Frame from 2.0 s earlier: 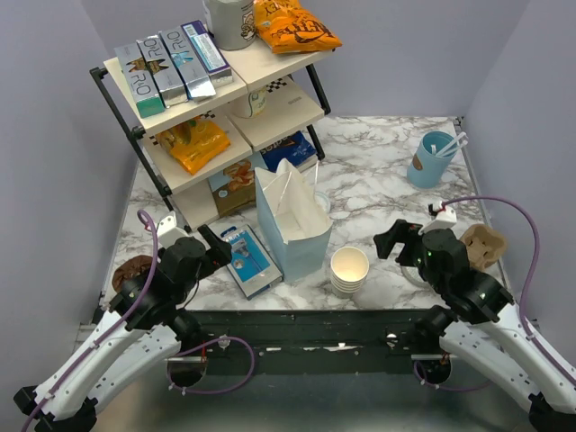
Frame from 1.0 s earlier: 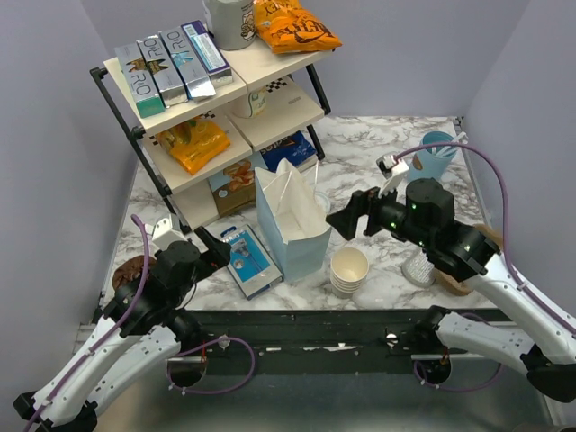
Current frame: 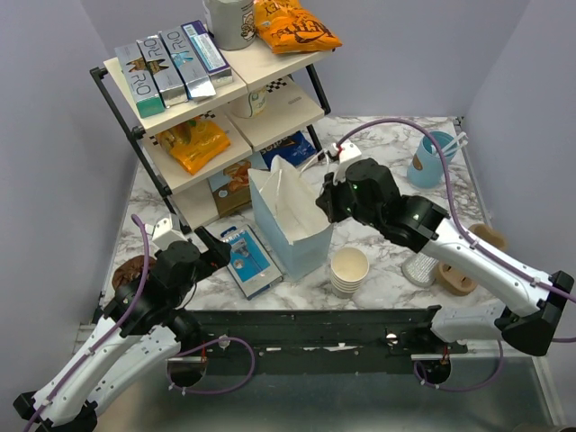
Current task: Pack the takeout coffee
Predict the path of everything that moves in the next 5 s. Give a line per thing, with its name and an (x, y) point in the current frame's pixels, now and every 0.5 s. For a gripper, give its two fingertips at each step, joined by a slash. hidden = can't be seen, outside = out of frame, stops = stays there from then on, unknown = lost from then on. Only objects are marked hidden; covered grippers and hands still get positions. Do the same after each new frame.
light blue paper bag: (291, 219) (326, 172) (381, 150) (381, 131) (389, 138) stops
robot's left gripper: (202, 258)/(228, 245) (202, 257)/(228, 244) (203, 257)/(230, 245) (219, 253)/(246, 244) (229, 250)/(256, 244) (254, 251)/(278, 248) (295, 262)/(316, 264) (306, 262)/(327, 265) (307, 265)/(328, 267) (310, 262)/(331, 265) (312, 263)/(332, 266)
robot's right gripper: (318, 201)/(318, 201) (364, 169)/(364, 169) (407, 150)/(407, 150) (404, 120)/(404, 120) (396, 114)/(427, 121) (378, 205)/(404, 200) (360, 250)/(376, 248) (360, 258)/(371, 258) (362, 262)/(366, 263) (366, 264)/(366, 264) (370, 258)/(370, 258)

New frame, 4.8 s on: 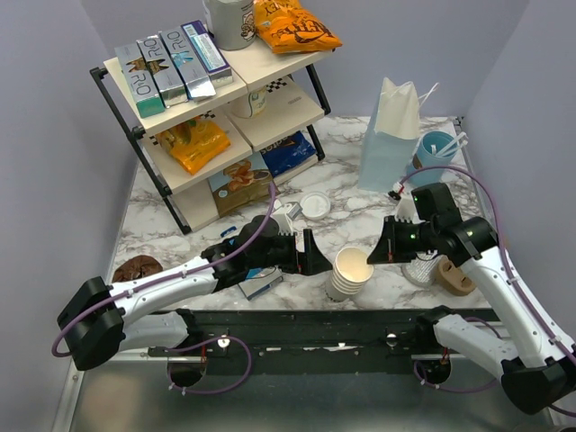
single white paper cup: (352, 268) (354, 266) (352, 260) (351, 242) (369, 217) (391, 219) (386, 246) (379, 249) stops
stack of white paper cups: (347, 279) (348, 277) (347, 272) (343, 265) (342, 261) (341, 259) (338, 259) (338, 257) (342, 240) (348, 204) (355, 196)
robot's left gripper: (311, 262)/(332, 265) (315, 264)/(335, 267) (319, 266)/(339, 268) (316, 266)/(337, 268) (318, 259)/(340, 261) (313, 248)/(338, 249) (317, 251)/(331, 253) (324, 252)/(326, 252) (325, 235)/(326, 235) (331, 197)/(332, 198) (327, 189)/(345, 191)
robot's right gripper: (369, 260)/(369, 260) (370, 258)/(370, 258) (370, 256)/(370, 256) (365, 245)/(365, 245) (385, 213)/(385, 213) (416, 223)/(416, 223) (398, 247)/(398, 247) (389, 244)/(401, 249) (395, 230)/(418, 239) stops

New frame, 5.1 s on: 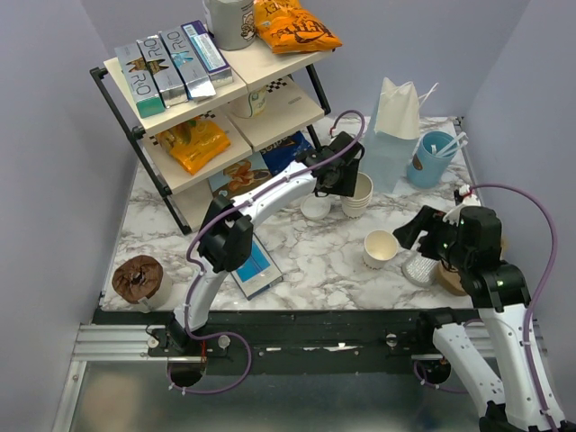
white plastic cup lid: (315, 205) (315, 205) hidden hidden hidden hidden hidden hidden (308, 272) stops
robot's left gripper: (327, 189)/(347, 192) (321, 187)/(349, 193) (307, 204)/(328, 220) (317, 202)/(332, 212) (320, 209)/(330, 215) (326, 218)/(326, 218) (319, 259)/(319, 259) (313, 263)/(330, 274) (271, 251)/(297, 253) (282, 259)/(296, 261) (288, 263)/(295, 264)
robot's right gripper: (396, 231)/(419, 238) (402, 226)/(427, 231) (399, 237)/(424, 240) (399, 239)/(424, 241) (401, 241)/(426, 244) (403, 245)/(428, 248) (387, 256)/(407, 254) (380, 258)/(399, 254) (334, 258)/(356, 251) (322, 259)/(338, 259) (319, 263)/(330, 263)

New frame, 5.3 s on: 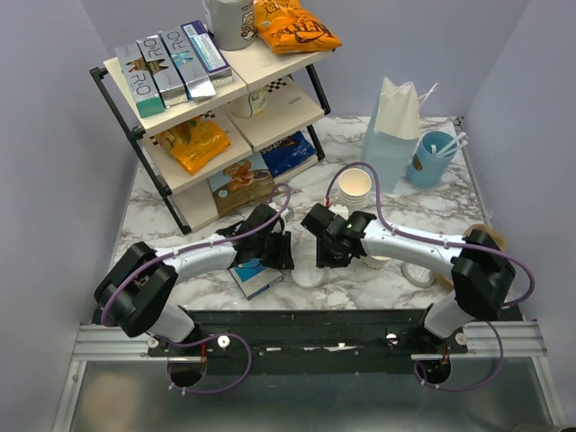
robot's left gripper: (289, 265)/(294, 266) (294, 267)/(294, 267) (297, 268)/(297, 268) stops
robot's right gripper: (321, 265)/(330, 265) (320, 266)/(329, 266) (317, 262)/(323, 262) (322, 265)/(328, 265) (327, 271)/(333, 271) (330, 273)/(330, 273) (326, 267)/(326, 267) (326, 267)/(326, 267) (323, 269)/(333, 270) (328, 276)/(332, 277) (330, 276)/(330, 276)

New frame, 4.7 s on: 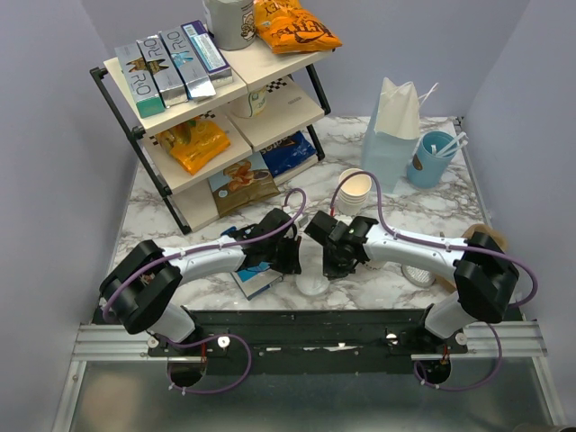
robot's left gripper: (301, 271)/(301, 271) (295, 265)/(308, 270) (292, 261)/(313, 273) (308, 277)/(325, 296) (315, 285)/(327, 299) (320, 293)/(321, 294) (323, 293)/(323, 293) (321, 285)/(321, 285) (318, 284)/(318, 284) stops
robot's right gripper: (330, 277)/(330, 277) (329, 274)/(329, 274) (330, 273)/(330, 273) (331, 275)/(331, 275) (331, 275)/(331, 275) (329, 276)/(329, 276) (324, 274)/(331, 274) (327, 268)/(341, 271) (323, 272)/(334, 274) (318, 274)/(327, 276) (323, 286)/(332, 287)

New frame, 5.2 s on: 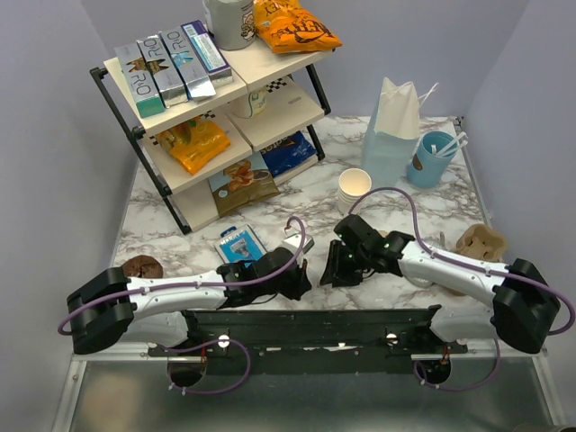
white plastic cup lid: (304, 283) (296, 287) (296, 287) (296, 287) (296, 287) (295, 287) (296, 285) (298, 281) (301, 281) (311, 286) (312, 293)
robot's left gripper: (311, 285)/(311, 285) (310, 288)/(310, 288) (311, 289)/(311, 289) (311, 289)/(311, 289) (311, 289)/(311, 289) (290, 285)/(295, 287) (281, 287)/(289, 289) (278, 283)/(289, 284) (290, 281)/(290, 281) (303, 280)/(303, 280) (306, 286)/(306, 286)
robot's right gripper: (321, 282)/(332, 285) (307, 275)/(317, 278) (305, 280)/(310, 281) (311, 286)/(315, 287) (310, 285)/(311, 285) (309, 286)/(313, 286) (310, 285)/(310, 285) (313, 277)/(313, 277) (309, 268)/(322, 265) (333, 283)/(339, 267) (329, 304)/(328, 288)

